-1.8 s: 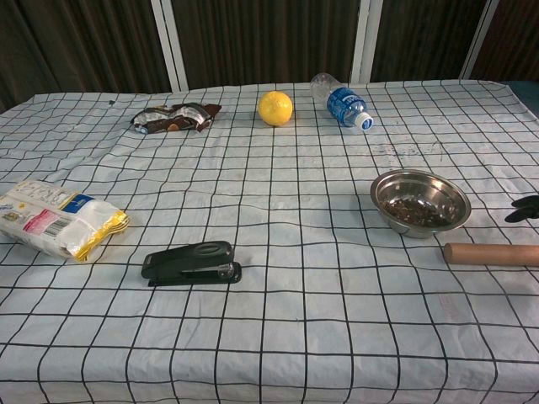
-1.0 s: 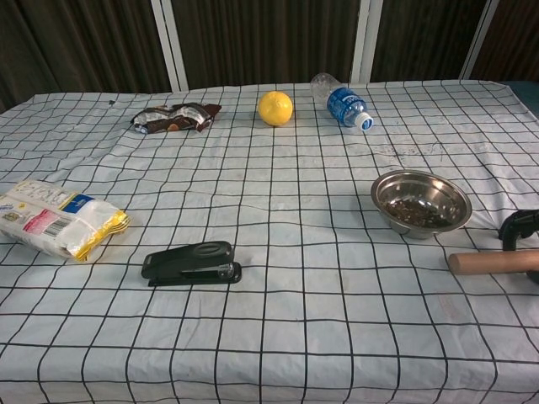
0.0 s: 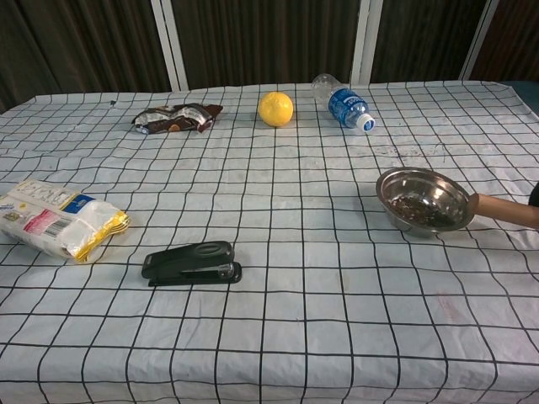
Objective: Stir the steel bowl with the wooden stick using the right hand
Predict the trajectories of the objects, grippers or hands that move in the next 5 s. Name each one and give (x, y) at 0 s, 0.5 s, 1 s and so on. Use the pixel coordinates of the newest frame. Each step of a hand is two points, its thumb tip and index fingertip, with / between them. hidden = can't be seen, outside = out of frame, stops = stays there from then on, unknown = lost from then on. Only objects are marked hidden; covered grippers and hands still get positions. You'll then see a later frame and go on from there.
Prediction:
wooden stick: (520, 214) (529, 214) (536, 228) hidden hidden hidden hidden hidden hidden hidden hidden
right robot hand: (537, 231)/(532, 207) (537, 185)/(533, 169) (537, 147)/(533, 138) outside outside outside outside outside outside outside outside

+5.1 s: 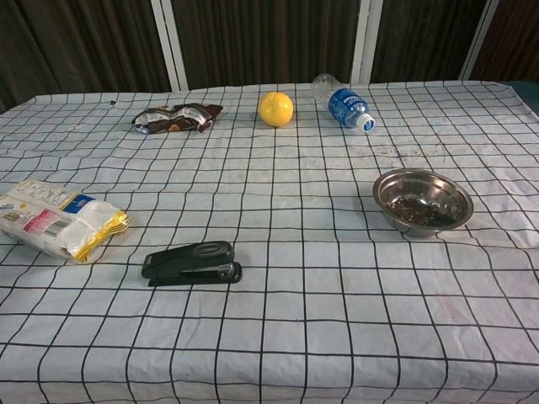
wooden stick: hidden (441, 80) (431, 101) (440, 135) (447, 115) (450, 136) (463, 93) (520, 105) (529, 171) (519, 257) (514, 261)
right robot hand: outside (417, 62)/(423, 49) (411, 76)/(418, 62) (425, 108)/(430, 95) (435, 86)/(439, 75) (435, 109)/(439, 98) (456, 57)/(462, 44) (515, 77)/(518, 59) (505, 181)/(514, 195) (499, 288)/(472, 256) (495, 296)/(467, 267)

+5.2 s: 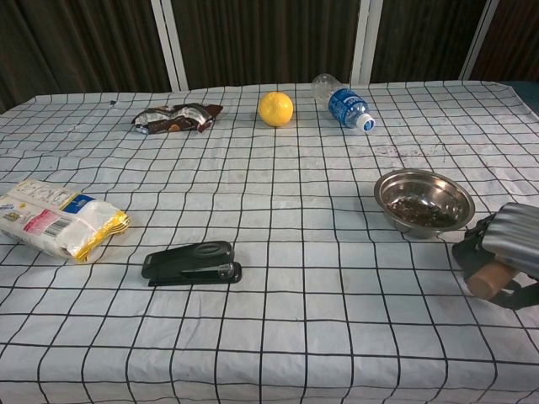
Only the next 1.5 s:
wooden stick: (512, 263) (521, 242) (510, 235) (448, 258)
right robot hand: (494, 300)/(465, 271) (483, 273)/(461, 238) (489, 283)/(436, 215) (498, 303)/(429, 221)

